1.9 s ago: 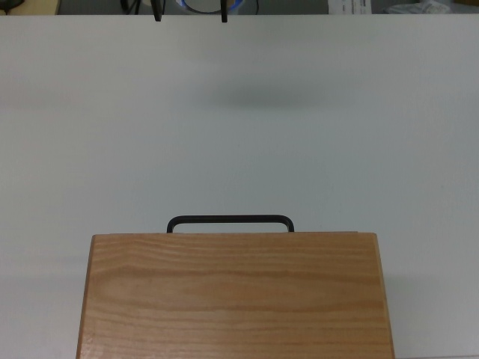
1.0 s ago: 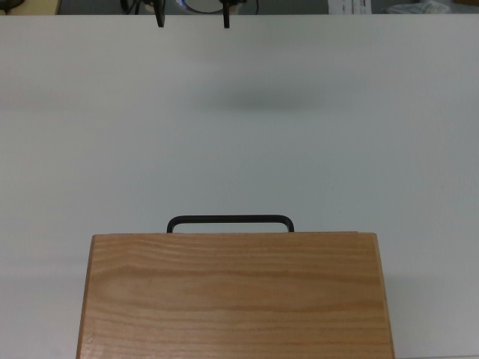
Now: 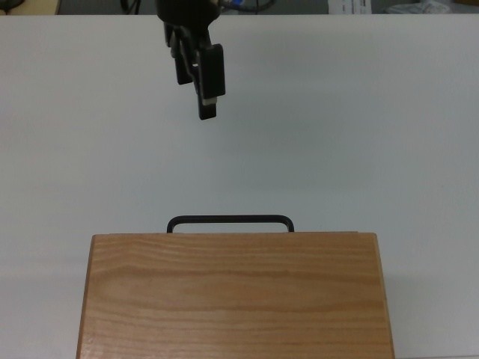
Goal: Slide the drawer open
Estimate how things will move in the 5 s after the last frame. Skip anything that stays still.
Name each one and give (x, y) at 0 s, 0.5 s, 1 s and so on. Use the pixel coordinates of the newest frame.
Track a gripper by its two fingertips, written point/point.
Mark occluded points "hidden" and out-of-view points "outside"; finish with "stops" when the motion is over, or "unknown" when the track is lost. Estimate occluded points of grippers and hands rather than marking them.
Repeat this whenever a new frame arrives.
wooden drawer with black handle: (234, 328) (234, 328) (234, 328) (234, 328) (234, 327) (234, 314) (234, 291) (234, 246) (233, 206) (233, 176) (233, 160)
gripper: (182, 84)/(202, 116) (216, 93)/(225, 128) (228, 156)/(240, 189) (222, 186)/(231, 218) (215, 210)/(220, 231) (218, 218)/(220, 225) (218, 194)/(220, 201) (218, 156)/(220, 162) (217, 120)/(219, 126) (216, 94)/(218, 100) (216, 81)/(219, 86)

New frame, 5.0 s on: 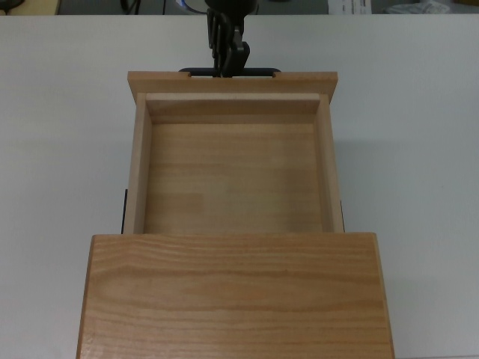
gripper: (216, 81)/(219, 86) (213, 75)/(218, 85) (203, 54)/(219, 78) (188, 45)/(224, 71) (191, 23)/(243, 35) (189, 12)/(243, 10) (187, 12)/(241, 9) (188, 20)/(242, 17) (189, 21)/(243, 19) (193, 20)/(247, 18) (195, 20)/(249, 18)

